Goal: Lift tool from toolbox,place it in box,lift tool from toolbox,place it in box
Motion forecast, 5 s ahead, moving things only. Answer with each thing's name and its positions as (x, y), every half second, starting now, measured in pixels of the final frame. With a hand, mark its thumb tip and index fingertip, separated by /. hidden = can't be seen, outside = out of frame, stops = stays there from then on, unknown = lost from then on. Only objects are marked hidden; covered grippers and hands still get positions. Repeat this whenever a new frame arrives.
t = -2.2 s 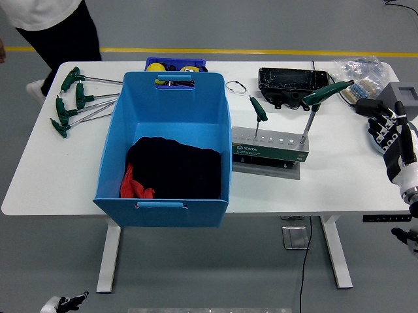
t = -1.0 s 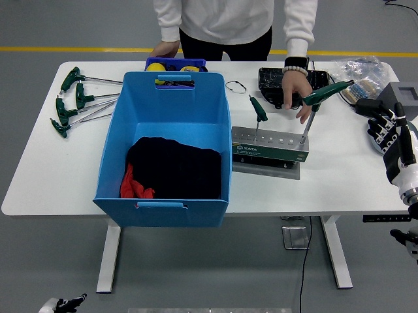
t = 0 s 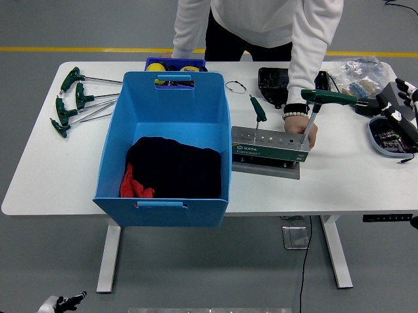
large green T-handle hex key: (320, 112) (320, 112) (320, 112) (320, 112) (320, 112) (320, 112) (319, 112) (320, 110) (321, 101) (322, 85) (317, 55)
right robot hand: (379, 95)/(396, 80) (322, 101)/(341, 49) (303, 105)/(319, 58) (301, 110)/(315, 73) (304, 115)/(316, 81) (305, 114)/(316, 83) (299, 114)/(315, 83) (303, 112)/(316, 82) (312, 104)/(322, 75) (312, 88)/(328, 60) (305, 61)/(323, 31)
left robot hand: (86, 293)/(76, 308) (85, 295)/(76, 311) (84, 295)/(75, 310) (83, 294)/(74, 309) (83, 293)/(74, 308) (83, 292)/(74, 308) (83, 291)/(75, 307) (83, 292)/(75, 307) (83, 292)/(74, 308) (80, 293)/(72, 309) (76, 294)/(68, 310)
human hand on the right: (289, 136)/(306, 152) (290, 136)/(306, 152) (290, 136)/(306, 152) (289, 136)/(306, 152) (289, 136)/(306, 152) (289, 136)/(306, 152) (289, 136)/(306, 152) (290, 136)/(306, 152) (289, 135)/(306, 153) (288, 134)/(306, 149) (270, 128)/(288, 138)

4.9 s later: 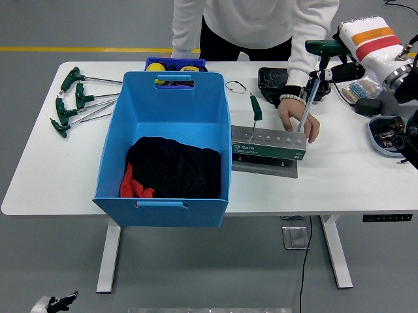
large green T-handle hex key: (323, 70) (279, 32) (202, 70) (184, 130) (168, 157) (148, 181) (147, 186) stops
right robot hand: (310, 74)/(329, 45) (265, 40)/(282, 9) (190, 79)/(203, 46) (177, 139)/(181, 104) (182, 144)/(181, 112) (193, 139)/(192, 107) (209, 137)/(208, 107) (220, 143)/(217, 115) (241, 146)/(241, 123) (254, 152)/(252, 127) (261, 150)/(259, 126)
left robot hand: (77, 293)/(69, 309) (75, 296)/(66, 311) (74, 297)/(65, 312) (73, 295)/(64, 311) (72, 295)/(63, 311) (72, 294)/(62, 310) (73, 291)/(64, 307) (76, 288)/(66, 303) (77, 283)/(68, 298) (78, 281)/(69, 296) (79, 271)/(70, 285)
human hand on the right: (289, 131)/(310, 142) (242, 124)/(255, 132) (240, 127)/(251, 132) (240, 127)/(251, 132) (240, 127)/(251, 132) (240, 127)/(251, 132) (240, 127)/(251, 132) (240, 127)/(251, 132) (242, 127)/(251, 132) (243, 128)/(253, 134) (246, 128)/(256, 134)

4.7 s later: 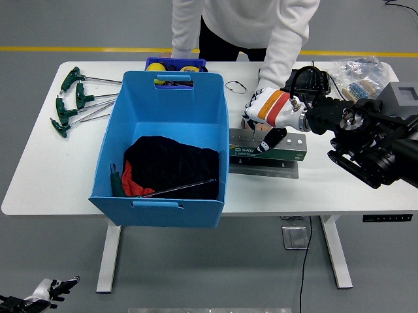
small green T-handle hex key: (259, 120) (267, 118) (274, 118) (276, 119) (274, 117) (273, 111) (269, 90) (218, 81) (167, 107) (173, 162) (186, 189)
grey and green metal tool rack: (267, 153) (275, 153) (281, 152) (284, 153) (281, 153) (281, 151) (283, 147) (276, 145) (271, 145) stops
right robot hand: (255, 152)/(253, 128) (267, 148)/(265, 125) (274, 149)/(273, 127) (272, 148)/(277, 126) (265, 143)/(275, 122) (263, 135)/(274, 114) (260, 115)/(270, 92) (210, 110)/(220, 84) (164, 132)/(170, 107) (166, 141)/(149, 115) (184, 137)/(159, 105)
left robot hand: (78, 278)/(69, 292) (79, 265)/(71, 279) (78, 259)/(70, 273) (76, 261)/(68, 275) (74, 267)/(65, 282) (70, 276)/(60, 290) (65, 283)/(55, 298) (64, 288)/(54, 303) (64, 288)/(54, 303) (65, 285)/(54, 300) (66, 285)/(56, 300)
human hand on the right: (243, 128)/(253, 134) (248, 128)/(259, 134) (256, 128)/(267, 133) (266, 129)/(278, 134) (268, 128)/(281, 134) (268, 125)/(281, 131) (272, 122)/(282, 128) (266, 118)/(275, 125) (267, 77)/(277, 81) (227, 35)/(235, 34) (137, 35)/(145, 35)

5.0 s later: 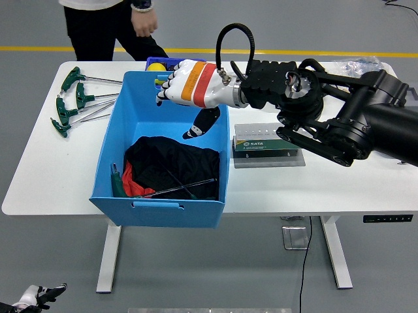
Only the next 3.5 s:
right robot hand: (184, 137)/(159, 105) (242, 128)/(230, 93) (283, 120)/(292, 93) (351, 83)/(342, 85) (377, 91)/(363, 91) (384, 81)/(365, 82) (382, 81)/(362, 82) (375, 87)/(356, 88)
left robot hand: (66, 285)/(56, 300) (68, 288)/(58, 304) (72, 290)/(63, 305) (78, 291)/(69, 306) (78, 296)/(69, 311) (78, 295)/(69, 310) (74, 301)/(65, 312) outside

